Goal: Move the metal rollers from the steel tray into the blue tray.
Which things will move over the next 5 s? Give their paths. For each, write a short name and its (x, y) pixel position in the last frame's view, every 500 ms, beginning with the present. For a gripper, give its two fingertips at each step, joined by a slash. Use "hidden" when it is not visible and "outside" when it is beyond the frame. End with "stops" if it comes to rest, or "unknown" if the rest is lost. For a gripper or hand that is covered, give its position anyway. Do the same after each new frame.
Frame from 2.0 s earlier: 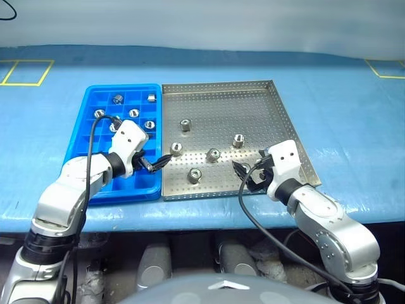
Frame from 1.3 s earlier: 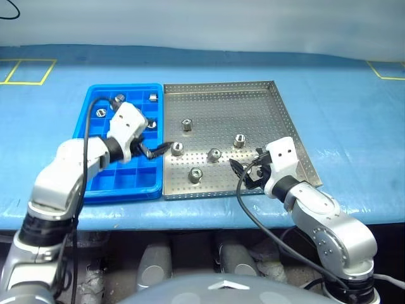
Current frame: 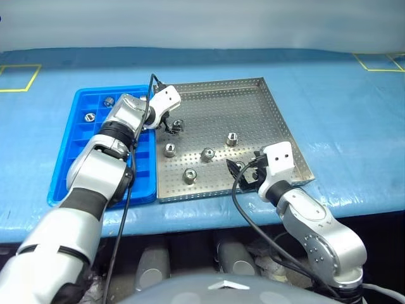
metal roller: (178, 126) (180, 125) (180, 125) (183, 121) (178, 123) (177, 124) (177, 123) (176, 121) (156, 112) (114, 106) (92, 134)
metal roller: (170, 150) (170, 150) (171, 150) (172, 150) (166, 151) (165, 151) (165, 151) (165, 151) (169, 151) (175, 149) (181, 148)
metal roller: (190, 176) (190, 176) (190, 176) (192, 176) (187, 177) (185, 177) (185, 177) (185, 177) (188, 176) (194, 175) (198, 175)
metal roller: (208, 155) (208, 155) (208, 155) (210, 155) (204, 155) (202, 155) (202, 155) (202, 155) (206, 155) (212, 155) (218, 156)
metal roller: (232, 139) (233, 139) (233, 139) (235, 140) (228, 139) (227, 138) (226, 138) (226, 138) (230, 139) (237, 140) (244, 142)
left gripper: (182, 127)/(177, 133) (177, 122)/(173, 126) (173, 115)/(171, 118) (181, 114)/(187, 129) (181, 115)/(180, 120) (182, 120)/(179, 125) (181, 119)/(179, 124) (180, 118)/(178, 123) (157, 109)/(159, 114) (111, 103)/(120, 108) (88, 131)/(98, 134)
right gripper: (226, 159)/(254, 151) (225, 158)/(253, 150) (221, 156)/(249, 147) (220, 154)/(248, 145) (225, 158)/(254, 152) (225, 157)/(253, 151) (225, 157)/(254, 151) (226, 156)/(254, 151) (219, 157)/(247, 150) (208, 158)/(234, 148) (200, 160)/(226, 149)

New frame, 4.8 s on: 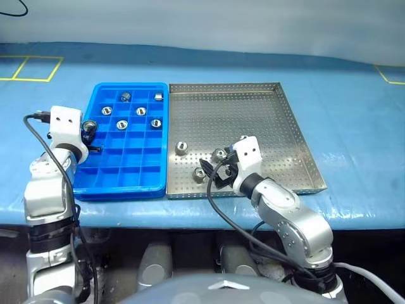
metal roller: (90, 127) (96, 144) hidden hidden hidden (79, 150) hidden hidden (103, 137) (97, 140) hidden
metal roller: (181, 148) (180, 148) (178, 149) (174, 149) (170, 150) (169, 147) (160, 125) (140, 125) (117, 148) (111, 156) hidden
metal roller: (199, 175) (198, 175) (196, 175) (193, 176) (190, 176) (188, 176) (187, 176) (193, 175) (204, 174) (199, 175) (196, 175)
metal roller: (218, 156) (217, 156) (215, 155) (211, 155) (207, 155) (206, 155) (205, 155) hidden hidden (216, 155) (215, 155)
metal roller: (244, 142) (243, 142) (240, 141) (236, 140) (232, 139) (230, 139) (229, 139) (236, 140) (248, 143) (243, 142) (240, 141)
metal roller: hidden hidden hidden hidden (238, 168) (237, 168) (235, 168) (241, 170) (252, 172) (248, 170) hidden
left gripper: (86, 124)/(96, 127) (91, 142)/(101, 144) (137, 90)/(158, 96) (152, 113)/(162, 124) (166, 137)/(167, 153) (173, 143)/(172, 155) (164, 120)/(169, 129) (140, 119)/(151, 126) (113, 143)/(128, 145) (105, 152)/(121, 152) (137, 140)/(153, 151)
right gripper: (199, 159)/(226, 148) (200, 161)/(226, 150) (204, 160)/(230, 151) (207, 159)/(234, 150) (210, 157)/(237, 150) (211, 157)/(239, 150) (209, 156)/(236, 149) (199, 160)/(225, 150) (185, 167)/(210, 154) (189, 168)/(214, 156) (199, 168)/(224, 157)

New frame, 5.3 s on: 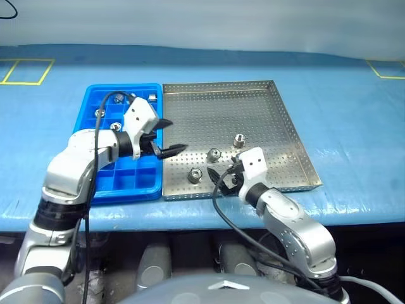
metal roller: hidden hidden hidden (80, 149) hidden (110, 134) (109, 134) (101, 138) (94, 142) stops
metal roller: hidden hidden hidden hidden (108, 162) (123, 153) (122, 153) (115, 157) (108, 161) stops
metal roller: (195, 175) (193, 175) (190, 174) (181, 159) (135, 132) (94, 168) (101, 171) (94, 176) (86, 182) stops
metal roller: (214, 155) (210, 155) (207, 155) (207, 155) (214, 156) (227, 157) (227, 157) (221, 157) (215, 156) (203, 145) (188, 132)
metal roller: (239, 141) (235, 140) (232, 139) (231, 139) (240, 141) (254, 146) (254, 145) (247, 143) (241, 141) stops
metal roller: hidden hidden hidden (237, 167) hidden (257, 174) (258, 175) hidden hidden hidden hidden
left gripper: (173, 123)/(188, 146) (186, 145)/(191, 167) (190, 159)/(190, 177) (184, 153)/(184, 167) (132, 126)/(143, 134) (89, 161)/(104, 165) (101, 157)/(119, 158) (129, 150)/(150, 157) (158, 144)/(180, 156) (149, 147)/(171, 158) (137, 150)/(161, 160)
right gripper: (207, 167)/(232, 157) (213, 170)/(240, 162) (215, 170)/(244, 164) (212, 168)/(239, 160) (187, 164)/(211, 150) (167, 173)/(186, 153) (170, 172)/(190, 154) (184, 163)/(203, 149) (197, 154)/(216, 145) (189, 145)/(205, 137) (179, 135)/(193, 125)

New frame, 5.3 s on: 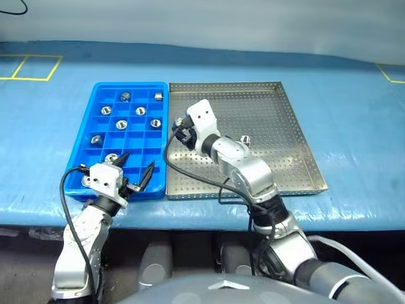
metal roller: (97, 140) (112, 134) (125, 128) (112, 133) (93, 142) (90, 144) (90, 144) (91, 144) (99, 139) (108, 136) (109, 135)
metal roller: (111, 159) (125, 153) (136, 148) (125, 153) (108, 161) (105, 163) (105, 163) (107, 163) (114, 158) (121, 155) (122, 154)
metal roller: (89, 181) hidden (113, 165) (103, 171) (85, 182) (82, 184) (82, 184) (84, 184) (91, 178) (98, 173) (99, 172)
metal roller: (180, 123) (167, 122) (160, 125) (149, 134) (132, 141) (130, 142) (130, 142) (131, 142) (138, 139) (146, 137) (147, 136)
metal roller: (245, 142) (258, 147) (269, 151) (258, 148) (240, 142) (239, 140) (240, 140) (232, 141) (185, 144) (153, 151) (163, 157)
metal roller: hidden hidden (270, 182) (261, 177) (246, 171) (244, 170) (244, 170) (244, 170) (251, 173) (256, 175) (258, 175)
left gripper: (130, 152)/(154, 161) (121, 157)/(148, 164) (117, 160)/(145, 165) (134, 149)/(160, 158) (155, 139)/(178, 151) (159, 141)/(180, 154) (164, 147)/(184, 161) (164, 154)/(184, 170) (151, 164)/(173, 178) (142, 170)/(164, 184) (149, 167)/(171, 181)
right gripper: (173, 129)/(185, 118) (162, 128)/(174, 118) (154, 130)/(166, 120) (195, 126)/(212, 117) (238, 127)/(256, 122) (231, 139)/(248, 130) (229, 140)/(246, 132) (224, 141)/(237, 134) (179, 147)/(192, 138) (146, 156)/(159, 145) (159, 153)/(177, 141)

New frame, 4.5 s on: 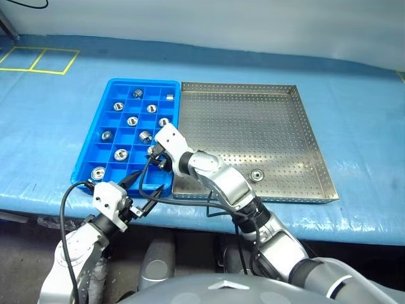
metal roller: (108, 136) (109, 135) (93, 143) (89, 145) (88, 145) (91, 143) (98, 139) (108, 135) (118, 131) (110, 134) (93, 142)
metal roller: (121, 155) (122, 154) (108, 161) (105, 163) (104, 164) (107, 162) (113, 158) (122, 155) (130, 151) hidden hidden
metal roller: (98, 173) (99, 172) (85, 182) (82, 185) (81, 185) (84, 183) (90, 179) (99, 174) (107, 169) (101, 172) (85, 183)
metal roller: (146, 137) (147, 136) (132, 141) (129, 143) (128, 143) (131, 142) (137, 139) (146, 137) (155, 134) (148, 136) (133, 141)
metal roller: (153, 151) (163, 157) (148, 161) (145, 163) (144, 163) (147, 162) (153, 160) (161, 159) (169, 157) (163, 158) (149, 162)
metal roller: (256, 175) (258, 175) (245, 169) (243, 169) (243, 169) (225, 158) (183, 129) (171, 143) (159, 158) (141, 173) hidden
left gripper: (142, 170)/(164, 184) (149, 167)/(171, 181) (168, 155)/(187, 174) (173, 157)/(191, 176) (175, 159)/(192, 179) (166, 158)/(184, 176) (142, 149)/(164, 165) (140, 148)/(163, 163) (138, 147)/(162, 162) (140, 134)/(165, 147) (135, 133)/(158, 144)
right gripper: (146, 156)/(159, 145) (159, 153)/(177, 141) (223, 153)/(244, 143) (228, 165)/(248, 155) (234, 169)/(249, 161) (217, 158)/(230, 150) (171, 132)/(187, 122) (169, 137)/(185, 125) (167, 142)/(184, 127) (194, 146)/(214, 134) (233, 157)/(256, 150)

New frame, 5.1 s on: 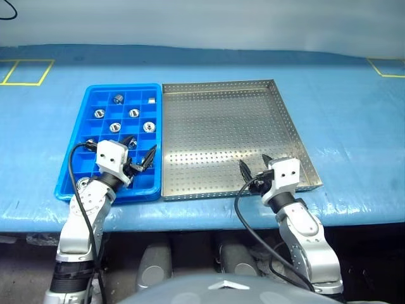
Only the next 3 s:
right gripper: (239, 160)/(262, 154) (223, 159)/(245, 151) (222, 159)/(244, 151) (222, 159)/(244, 150) (221, 158)/(242, 149) stops

